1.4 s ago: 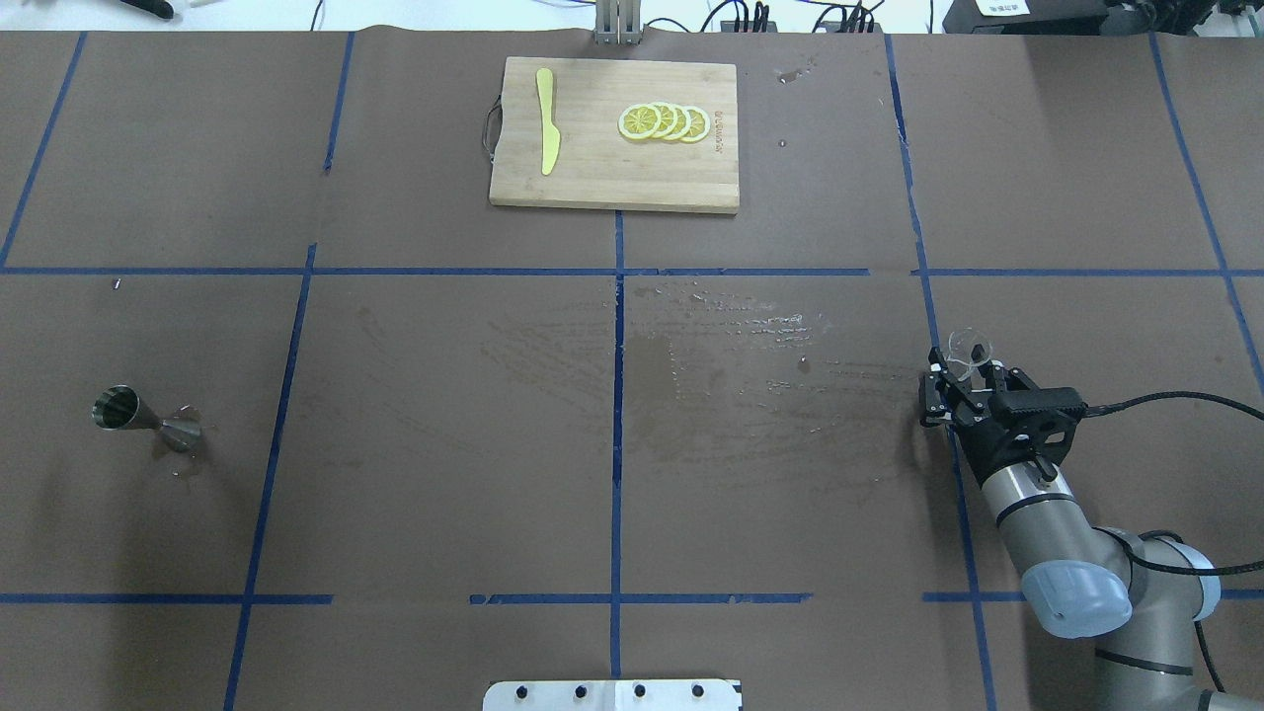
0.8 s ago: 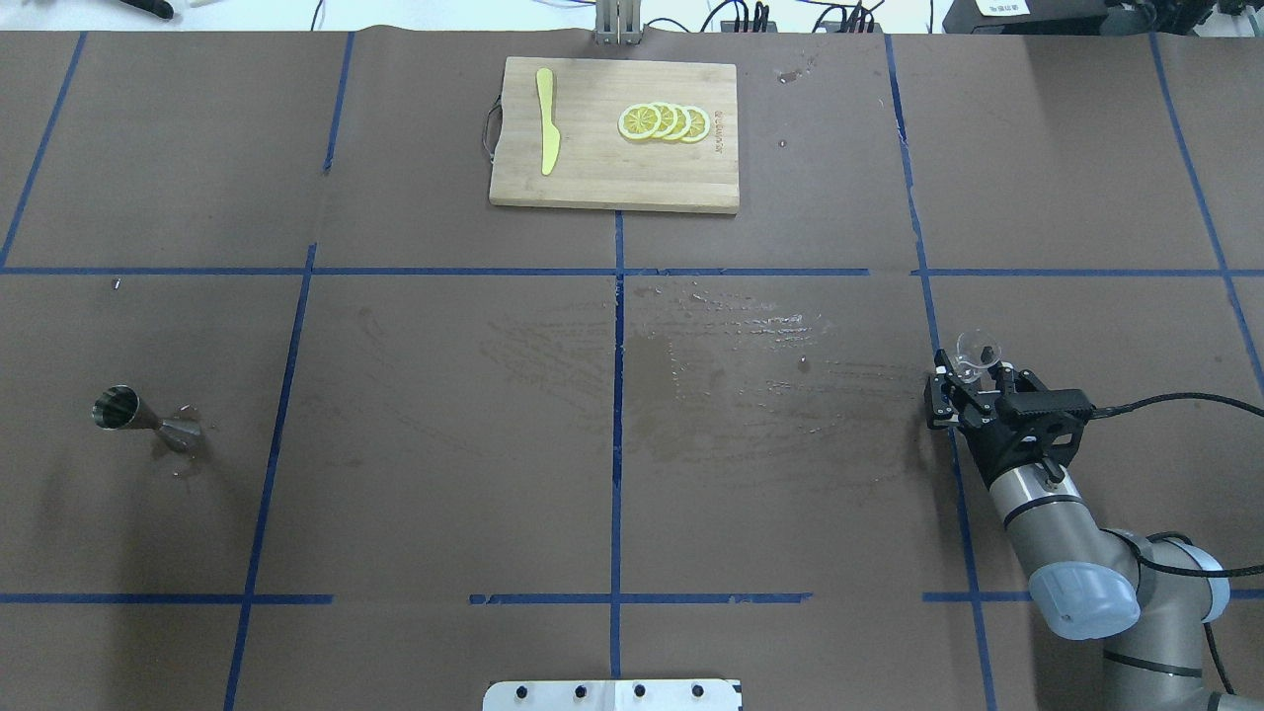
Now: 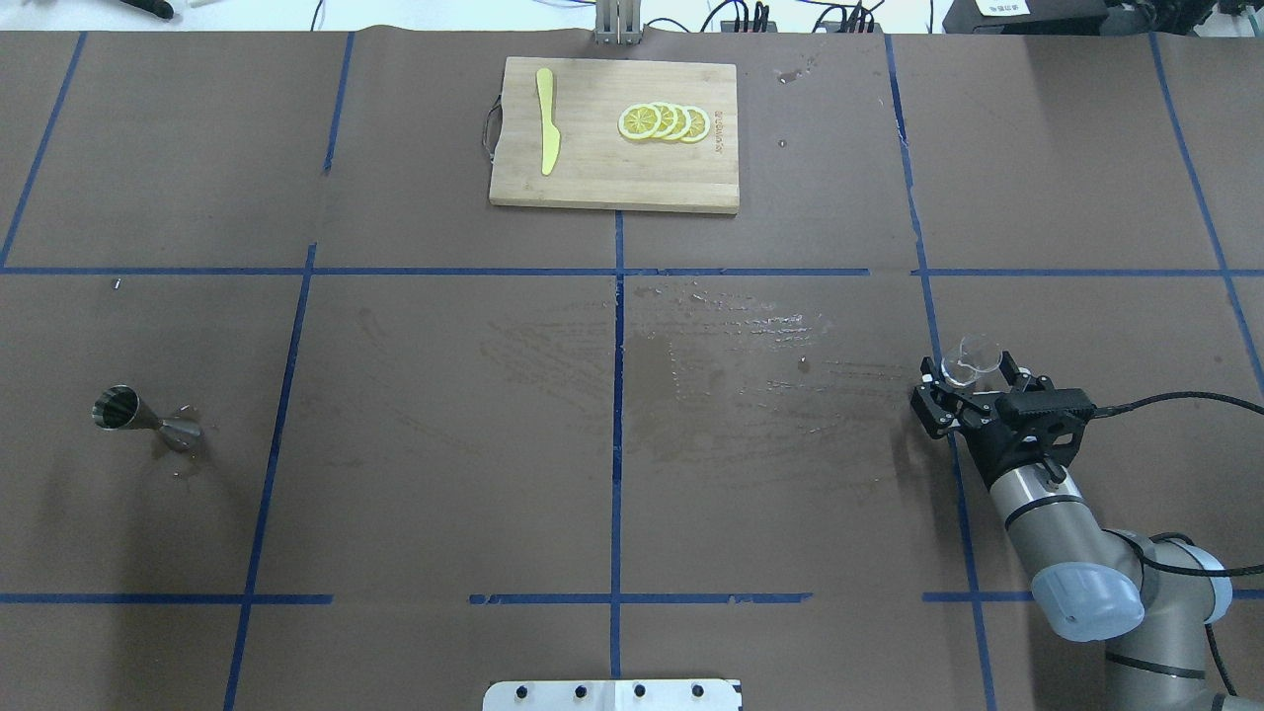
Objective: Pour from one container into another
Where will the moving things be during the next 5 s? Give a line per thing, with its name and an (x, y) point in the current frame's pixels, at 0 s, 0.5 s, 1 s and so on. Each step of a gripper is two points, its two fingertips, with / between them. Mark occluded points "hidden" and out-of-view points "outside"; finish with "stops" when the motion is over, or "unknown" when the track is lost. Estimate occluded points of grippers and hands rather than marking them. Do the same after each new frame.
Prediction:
robot's right gripper: (945, 361)/(1018, 354) (1000, 354)/(1076, 345) (1124, 301)/(1202, 289) outside outside outside outside outside outside outside outside

